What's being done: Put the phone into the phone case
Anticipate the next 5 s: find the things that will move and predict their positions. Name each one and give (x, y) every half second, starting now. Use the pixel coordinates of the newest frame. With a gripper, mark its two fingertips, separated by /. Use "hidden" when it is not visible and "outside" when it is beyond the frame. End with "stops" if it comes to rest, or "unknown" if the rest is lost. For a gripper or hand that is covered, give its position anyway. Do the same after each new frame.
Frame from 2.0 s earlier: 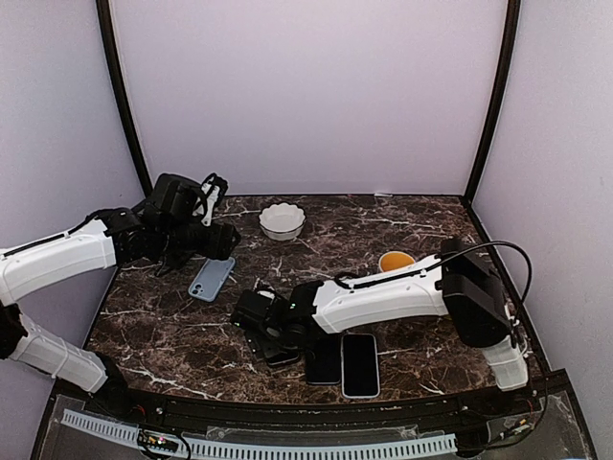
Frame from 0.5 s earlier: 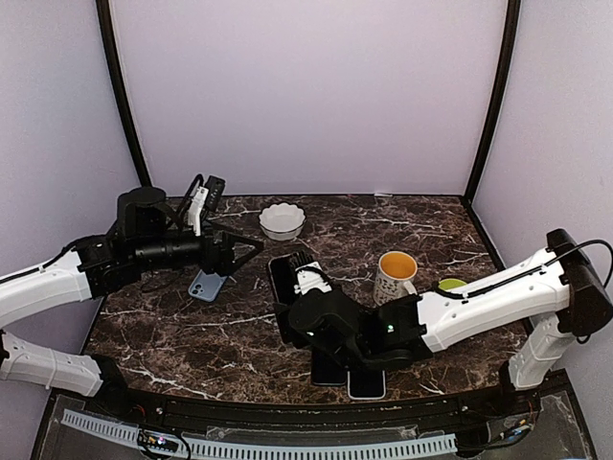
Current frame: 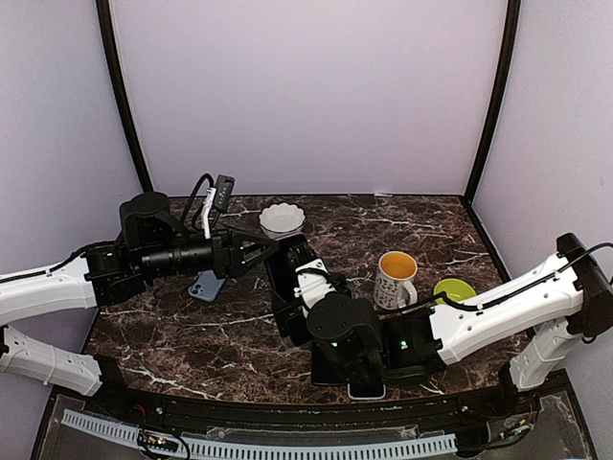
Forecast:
black phone in dark case: (292, 277) (286, 299) (281, 322) (279, 360) (275, 372) (276, 372) (278, 370) (274, 354) (262, 337) (258, 324) (264, 313)
robot's left gripper: (266, 239)/(277, 246) (278, 256)/(281, 259) (271, 302)/(273, 305) (270, 354)/(270, 359) (265, 362)/(265, 367) (267, 362)/(267, 367) (274, 351)/(274, 365) (275, 353)/(276, 368) (270, 346)/(270, 351) (267, 336)/(266, 341) (271, 322)/(269, 337)
robot's right gripper: (272, 291)/(312, 273) (273, 290)/(313, 271) (273, 327)/(311, 291) (300, 358)/(313, 313) (283, 377)/(287, 345) (279, 367)/(279, 358) (280, 363)/(281, 355) (278, 344)/(279, 336) (277, 351)/(278, 315) (277, 331)/(277, 328) (286, 319)/(286, 316)

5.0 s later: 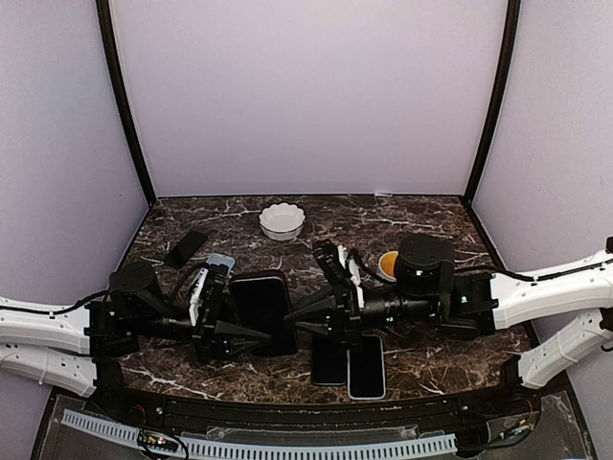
black phone in dark case: (263, 313) (266, 302) (256, 290) (256, 288) (257, 289) (263, 297) (280, 336) (281, 339) (281, 340) (274, 325) (269, 312)
robot's left gripper: (271, 322)/(269, 338) (271, 328)/(270, 333) (263, 318)/(262, 323) (264, 318)/(264, 323) (264, 318)/(263, 323) (268, 321)/(268, 326) (270, 353)/(270, 358) (272, 354)/(272, 359) (276, 342)/(275, 364) (276, 342)/(276, 347) (270, 321)/(270, 326)
robot's right gripper: (285, 321)/(285, 317) (288, 324)/(287, 301) (287, 344)/(286, 320) (283, 330)/(283, 323) (287, 332)/(289, 313) (286, 340)/(288, 315) (302, 325)/(304, 285) (290, 341)/(290, 315) (287, 332)/(287, 325) (288, 337)/(288, 306) (283, 322)/(287, 301)

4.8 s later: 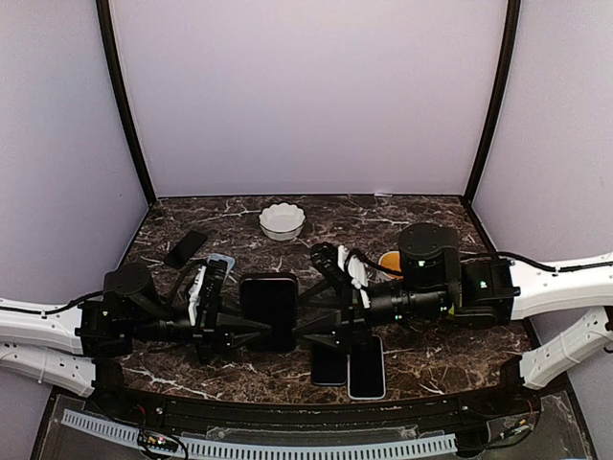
black phone in dark case: (269, 312) (268, 311) (318, 291) (285, 336) (282, 349) stops
robot's left gripper: (270, 323)/(270, 328) (270, 311)/(271, 326) (231, 280)/(264, 303) (218, 282)/(252, 298) (217, 284)/(251, 300) (217, 284)/(251, 300) (212, 284)/(246, 299) (183, 224)/(217, 225) (171, 249)/(201, 247) (167, 248)/(195, 252) (168, 245)/(193, 248)
robot's right gripper: (293, 334)/(297, 304) (281, 304)/(282, 301) (324, 282)/(326, 281) (283, 326)/(285, 326) (287, 337)/(294, 338) (291, 337)/(302, 337) (289, 323)/(303, 321) (300, 296)/(328, 288) (308, 296)/(338, 286) (311, 304)/(340, 292) (313, 308)/(342, 295)

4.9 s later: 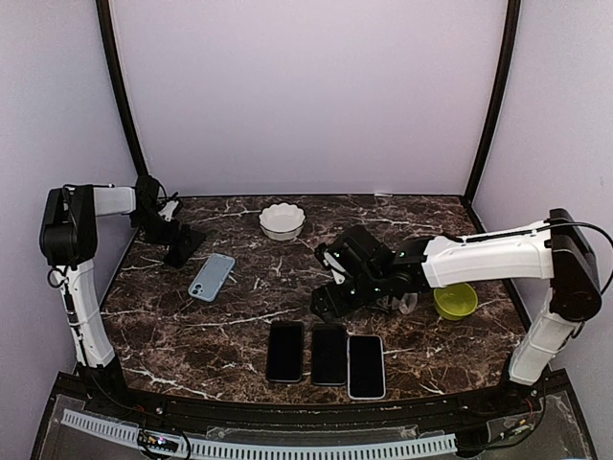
bare black phone: (185, 248) (187, 249) (192, 253) (199, 242) (226, 228) (268, 221) (275, 212) (282, 210) (304, 211) (340, 221) (353, 228)
robot's left gripper: (167, 243)/(192, 246) (173, 246)/(197, 252) (183, 245)/(201, 252) (194, 239)/(212, 248) (225, 218)/(240, 237) (257, 208)/(280, 232) (261, 200)/(289, 222) (271, 202)/(298, 223) (273, 203)/(302, 226) (222, 219)/(247, 217) (204, 264)/(226, 263)
robot's right gripper: (313, 308)/(342, 295) (313, 307)/(342, 294) (315, 306)/(343, 292) (314, 293)/(343, 281) (311, 260)/(340, 250) (288, 210)/(310, 206) (282, 211)/(302, 209) (286, 207)/(295, 207) (295, 207)/(298, 207) (359, 217)/(362, 217) (357, 224)/(360, 224)

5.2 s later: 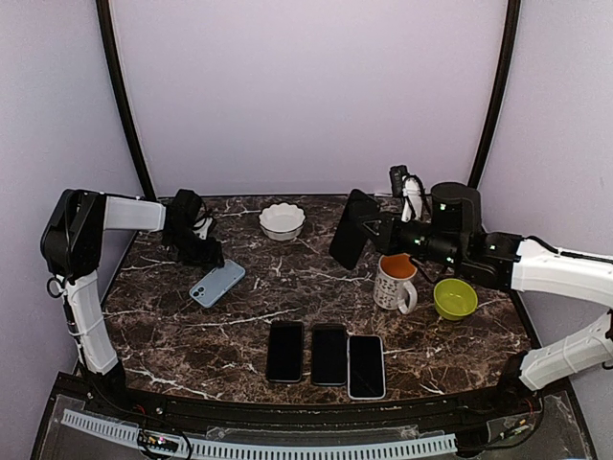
bare black phone: (353, 229) (354, 228) (354, 230) (353, 232) (353, 238) (353, 241) (353, 241) (354, 244) (350, 243) (341, 246) (307, 263)
light blue phone case: (217, 283) (234, 302) (230, 323) (227, 341) (227, 341) (228, 338) (233, 328) (227, 351) (229, 353) (234, 349) (234, 349)
robot's left gripper: (205, 265)/(223, 265) (230, 284)/(231, 285) (235, 304)/(235, 305) (238, 323)/(238, 327) (208, 281)/(234, 294) (188, 337)/(203, 337) (204, 315)/(205, 315) (225, 312)/(226, 313) (240, 320)/(240, 321) (249, 286)/(250, 315) (212, 282)/(231, 292)
robot's right gripper: (360, 220)/(363, 220) (361, 219)/(364, 219) (360, 221)/(364, 221) (359, 223)/(361, 223) (359, 230)/(362, 229) (359, 233)/(362, 233) (360, 233)/(362, 233) (360, 235)/(363, 234) (355, 235)/(358, 234) (349, 234)/(352, 234) (307, 250)/(310, 248)

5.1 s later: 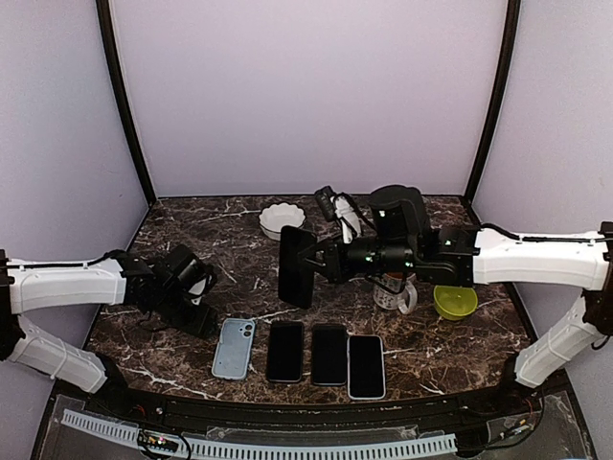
bare black phone: (297, 267) (277, 294) (274, 293) (271, 293) (285, 270) (283, 267) (286, 253) (290, 252) (295, 251) (286, 261) (285, 271)
light blue phone case: (234, 349) (233, 349) (232, 344) (239, 322) (261, 307) (265, 273) (262, 275) (275, 281) (289, 288) stops
robot's left gripper: (195, 323)/(217, 330) (205, 349)/(221, 352) (216, 354)/(217, 354) (221, 323)/(222, 323) (248, 309)/(250, 309) (246, 278)/(247, 278) (252, 280)/(253, 280) (269, 290)/(283, 290) (243, 272)/(261, 270) (241, 296)/(257, 297) (243, 297)/(259, 297)
robot's right gripper: (299, 258)/(302, 257) (278, 284)/(281, 283) (276, 283)/(280, 282) (270, 286)/(273, 285) (298, 255)/(301, 254) (286, 257)/(289, 256) (294, 241)/(296, 240) (322, 233)/(325, 232) (300, 240)/(302, 239) (289, 252)/(291, 252) (291, 260)/(292, 261)

